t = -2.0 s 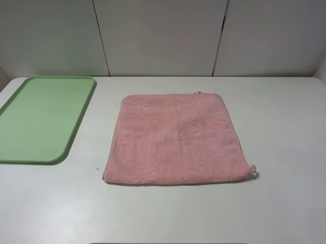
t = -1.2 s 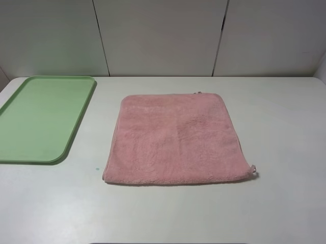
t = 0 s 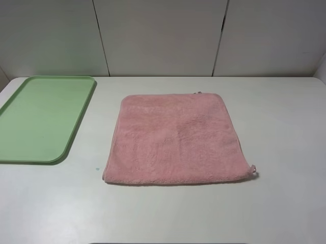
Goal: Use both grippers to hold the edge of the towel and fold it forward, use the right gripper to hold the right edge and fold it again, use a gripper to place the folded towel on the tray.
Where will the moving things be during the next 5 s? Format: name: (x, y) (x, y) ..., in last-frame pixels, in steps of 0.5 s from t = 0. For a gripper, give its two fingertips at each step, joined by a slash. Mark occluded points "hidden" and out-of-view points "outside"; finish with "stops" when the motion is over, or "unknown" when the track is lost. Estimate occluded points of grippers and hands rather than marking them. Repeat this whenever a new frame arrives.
left gripper: outside outside (16, 194)/(0, 147) (43, 187)/(32, 140) (68, 177)/(64, 134) (87, 175)/(88, 137) (106, 187)/(113, 150) (117, 193)/(127, 157) (122, 192)/(131, 157) stops
right gripper: outside outside (301, 142)/(325, 89) (285, 149)/(299, 95) (269, 155)/(274, 104) (259, 157)/(263, 111) (254, 159)/(257, 115) (252, 161)/(254, 119) (251, 164)/(252, 123) (244, 171)/(243, 132) (238, 188)/(239, 153)

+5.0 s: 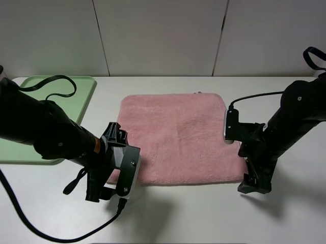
pink towel: (176, 140) (176, 140) (176, 140) (176, 140) (176, 140) (175, 140) (173, 139) (170, 139) (168, 138) (164, 137) (161, 136)
left gripper: (122, 192)/(131, 157) (122, 192)/(131, 157) (122, 192)/(131, 157) (122, 192)/(131, 157) (120, 187)/(126, 161) (116, 178)/(118, 166) (114, 175)/(116, 166) (112, 171)/(113, 166) (106, 167)/(107, 163) (95, 161)/(96, 157) (85, 156)/(85, 152)
right gripper: (238, 190)/(238, 155) (233, 185)/(236, 151) (233, 186)/(237, 151) (234, 189)/(239, 155) (233, 186)/(239, 158) (233, 180)/(239, 164) (234, 176)/(238, 165) (235, 172)/(237, 165) (235, 167)/(237, 163) (235, 161)/(237, 157) (235, 155)/(238, 151)

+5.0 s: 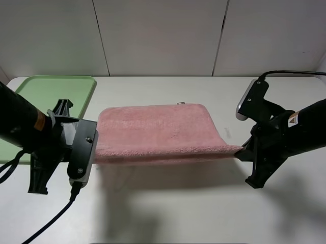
pink towel: (160, 136) (168, 140) (176, 144) (183, 147) (176, 153) (167, 156) (165, 155) (164, 153) (164, 153) (162, 151) (161, 150)
left gripper: (84, 156)/(85, 151) (85, 153)/(86, 148) (86, 150)/(87, 145) (88, 147)/(88, 142) (94, 144)/(95, 139) (103, 138)/(103, 133) (104, 136)/(104, 132) (107, 134)/(108, 130) (107, 134)/(108, 130) (104, 144)/(113, 117) (106, 147)/(115, 112)
right gripper: (235, 155)/(238, 150) (248, 153)/(252, 149) (262, 152)/(266, 147) (276, 151)/(281, 145) (264, 153)/(268, 147) (252, 152)/(255, 146) (241, 143)/(244, 138) (235, 136)/(238, 133) (235, 134)/(238, 131) (227, 143)/(244, 120) (225, 141)/(246, 112)

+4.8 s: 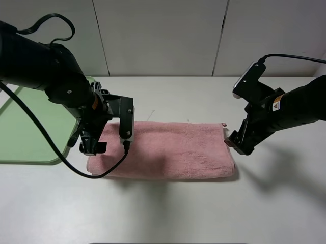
left gripper: (106, 148)/(116, 113) (106, 146)/(114, 111) (106, 143)/(113, 109) (99, 137)/(89, 105) (90, 129)/(58, 101) (67, 133)/(27, 110) (29, 152)/(0, 137) outside outside outside outside
right gripper: (225, 141)/(246, 112) (224, 141)/(246, 112) (224, 141)/(246, 111) (223, 139)/(245, 110) (222, 137)/(245, 108) (221, 136)/(244, 107) (221, 135)/(244, 107) (221, 135)/(244, 106) (221, 134)/(244, 106) (220, 134)/(244, 106) (218, 129)/(244, 109)

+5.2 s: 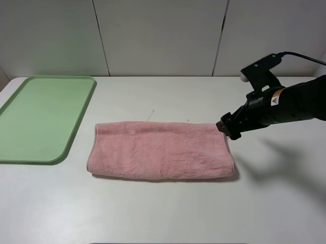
pink towel: (161, 150) (161, 150) (161, 150) (161, 150) (163, 150) (165, 150) (168, 151) (171, 153) (185, 150) (217, 144) (222, 140)
right gripper: (216, 126)/(244, 112) (216, 123)/(246, 115) (216, 125)/(247, 121) (202, 139)/(235, 137) (206, 144)/(229, 143) (210, 149)/(223, 149) (214, 153)/(219, 154) (216, 155)/(221, 156) (228, 144)/(232, 145) (254, 131)/(259, 132) (253, 121)/(258, 123)

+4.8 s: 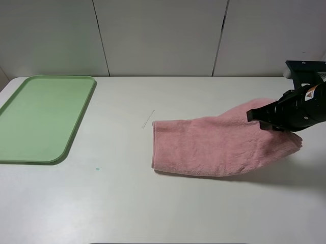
pink towel: (225, 142) (220, 138) (209, 142) (198, 145) (190, 146) (184, 147) (181, 146) (179, 147) (174, 149) stops
right gripper: (261, 127)/(266, 128) (244, 116)/(249, 117) (223, 124)/(228, 126) (202, 133)/(207, 134) (184, 138)/(188, 139) (171, 141)/(176, 143) (161, 141)/(172, 144) (151, 135)/(181, 141) (143, 128)/(195, 138) (186, 138)/(234, 139) (230, 148)/(273, 139)

